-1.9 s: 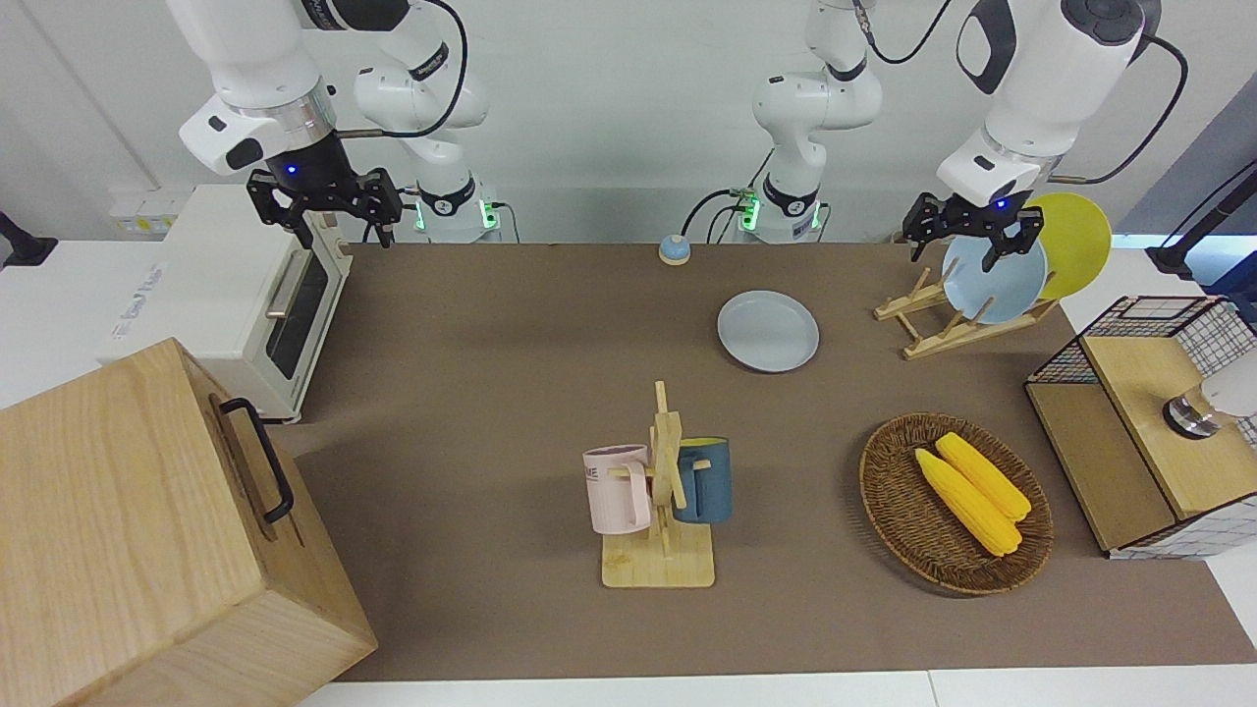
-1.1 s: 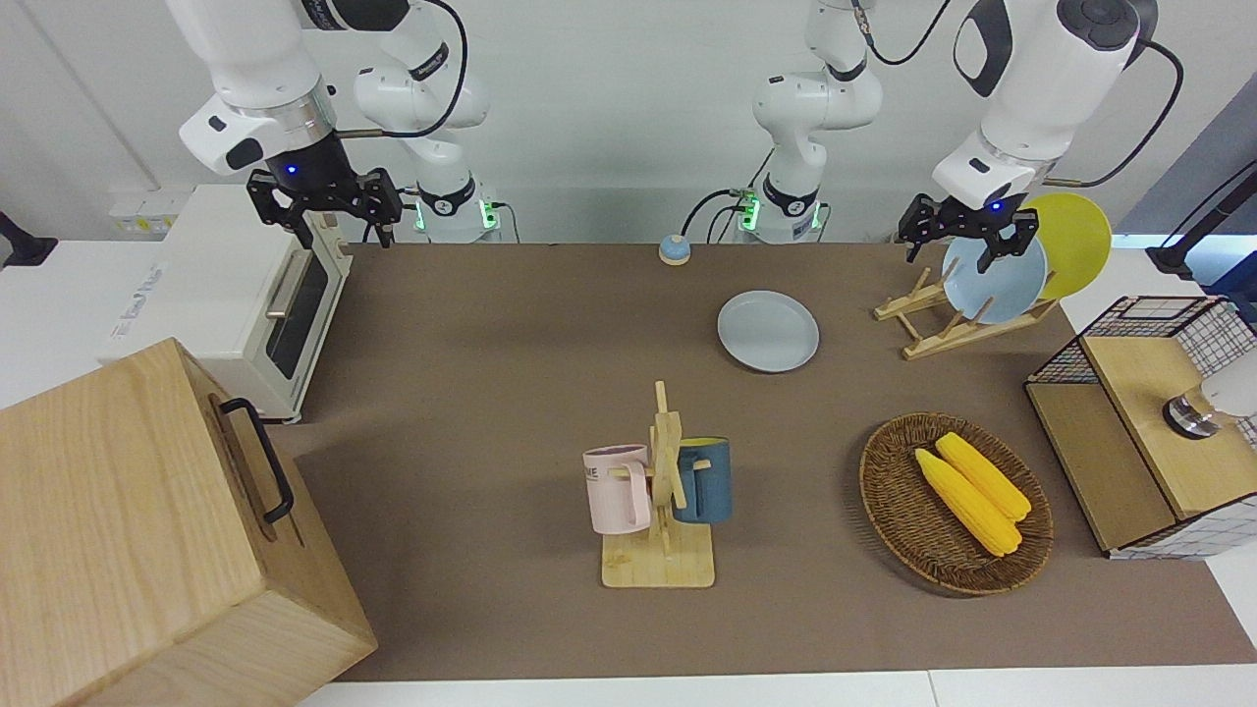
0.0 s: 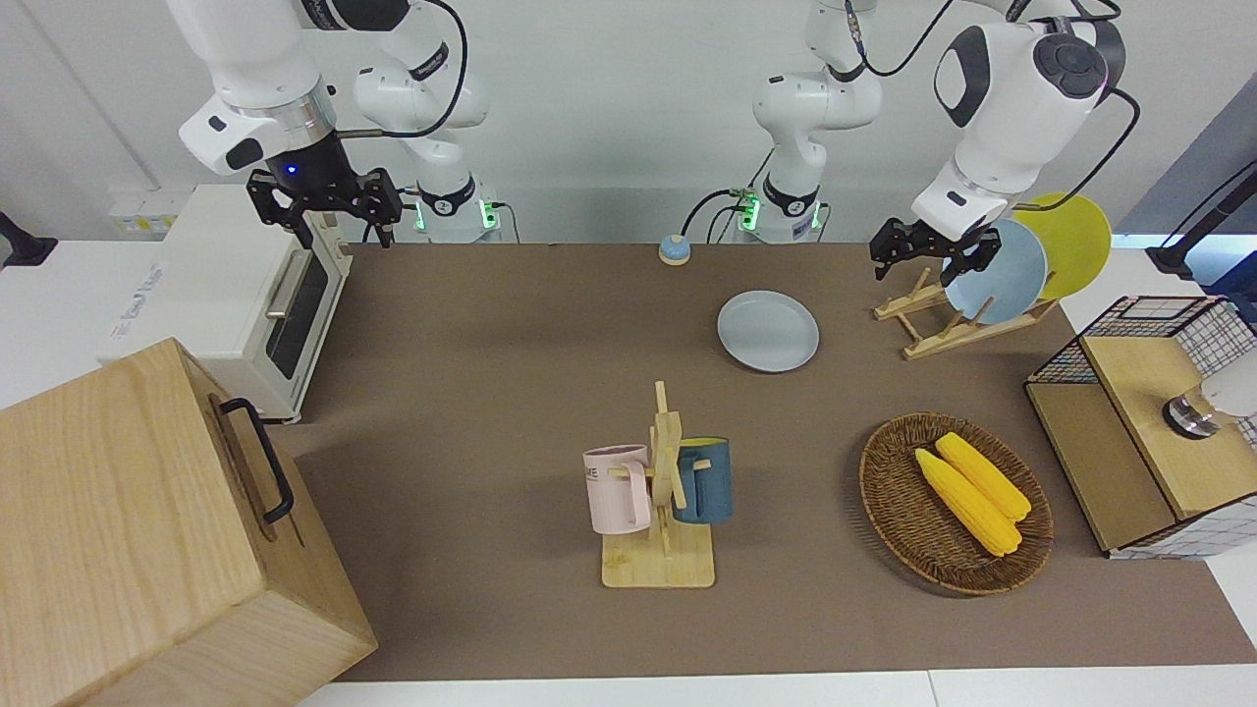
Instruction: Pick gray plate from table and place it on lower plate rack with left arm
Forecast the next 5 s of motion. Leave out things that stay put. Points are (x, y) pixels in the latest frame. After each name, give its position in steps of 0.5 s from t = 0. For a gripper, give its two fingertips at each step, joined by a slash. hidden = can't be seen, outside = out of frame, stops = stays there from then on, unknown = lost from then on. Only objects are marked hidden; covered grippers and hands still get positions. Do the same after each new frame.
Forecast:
robot's left gripper: (881, 275)/(941, 281) (858, 302)/(914, 308) (826, 319)/(878, 326) (812, 324)/(862, 332) (802, 329)/(850, 336) (791, 328)/(838, 336) (788, 328)/(835, 336) (794, 331)/(825, 337) (808, 335)/(810, 335) stops

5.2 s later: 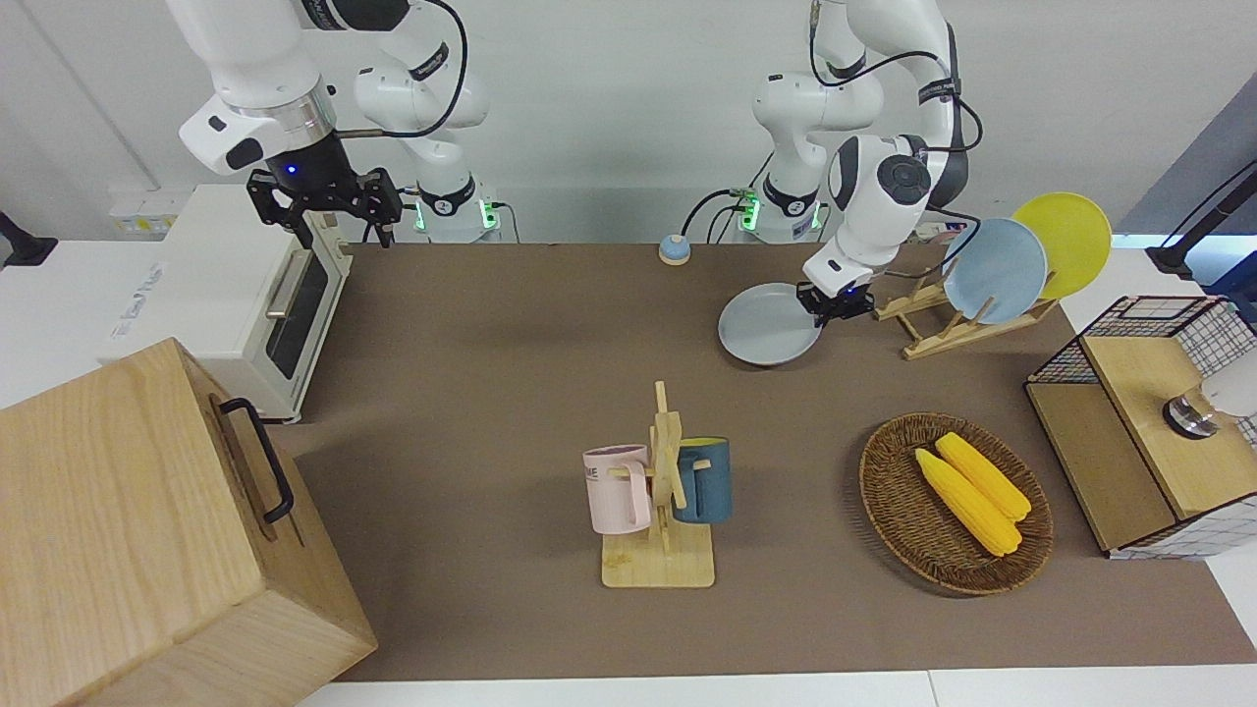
gray plate: (770, 324) (788, 300) (805, 277) (834, 257) (883, 244) (933, 232) (951, 241) (946, 263) (947, 271) (944, 279) (942, 286)
robot's left gripper: (819, 323)/(820, 323) (826, 314)/(827, 314) (851, 284)/(852, 284) (888, 248)/(889, 248) (934, 233)/(935, 233) (1007, 192)/(1008, 191) (1000, 194)/(1001, 193) (983, 213)/(984, 212) (977, 224)/(977, 223) (974, 234)/(974, 233) (971, 240)/(971, 240)

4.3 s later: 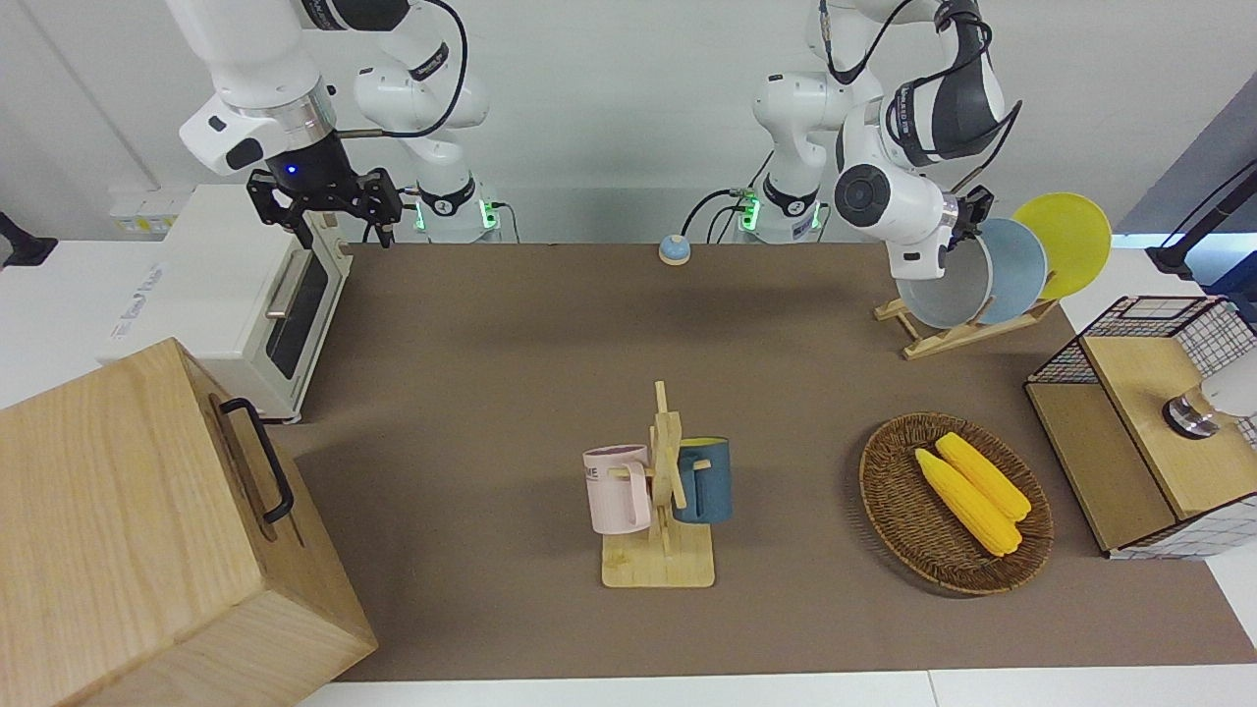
robot's left gripper: (974, 231)/(975, 230) (972, 237)/(972, 236) (972, 247)/(973, 246) (966, 254)/(967, 254) (963, 256)/(964, 255) (949, 268)/(974, 245) (933, 281)/(975, 241) (884, 284)/(932, 247) (822, 285)/(880, 263) (831, 268)/(894, 270) (847, 265)/(912, 270)

